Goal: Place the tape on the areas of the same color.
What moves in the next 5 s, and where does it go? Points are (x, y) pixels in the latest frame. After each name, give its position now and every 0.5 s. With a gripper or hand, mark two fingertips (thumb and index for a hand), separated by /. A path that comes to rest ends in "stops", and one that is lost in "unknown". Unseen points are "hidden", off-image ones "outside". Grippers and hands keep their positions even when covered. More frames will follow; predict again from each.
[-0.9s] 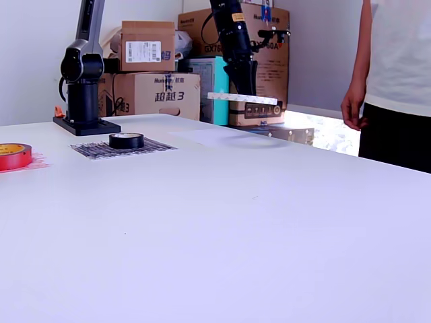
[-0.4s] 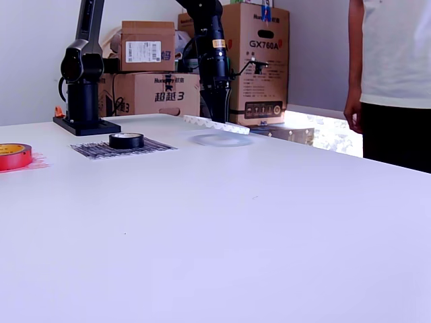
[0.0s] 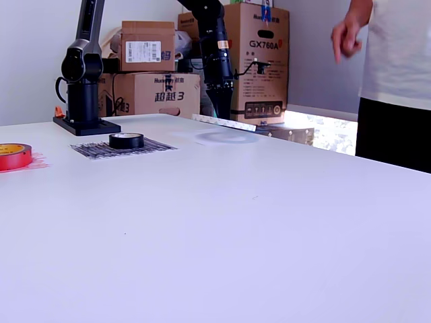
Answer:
white patterned tape roll: (224, 122) (223, 124) (225, 123) (223, 126) (222, 127) (221, 133) stops
black robot gripper: (223, 123)/(226, 121) (222, 124)/(224, 122) (222, 124)/(224, 122) (220, 127)/(223, 125) (219, 128)/(222, 126) (218, 128)/(224, 126) (222, 84)/(229, 80) (226, 40)/(234, 34) outside (129, 24)/(134, 18) (121, 37)/(127, 31)
human hand on the left: (348, 52)/(337, 64) (359, 112)/(362, 120) outside outside outside outside outside outside outside outside outside

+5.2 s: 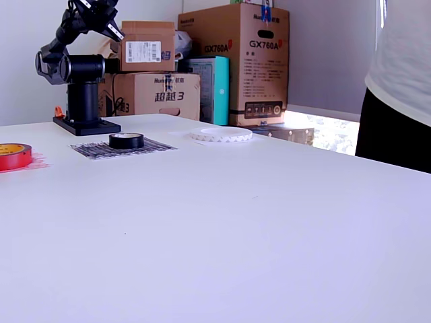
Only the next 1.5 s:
black robot gripper: (119, 42)/(125, 36) (123, 52)/(129, 46) (123, 63)/(129, 57) (123, 63)/(129, 57)
human hand on the right: outside (414, 122)/(420, 133) (395, 52)/(395, 65) (397, 32)/(395, 44)

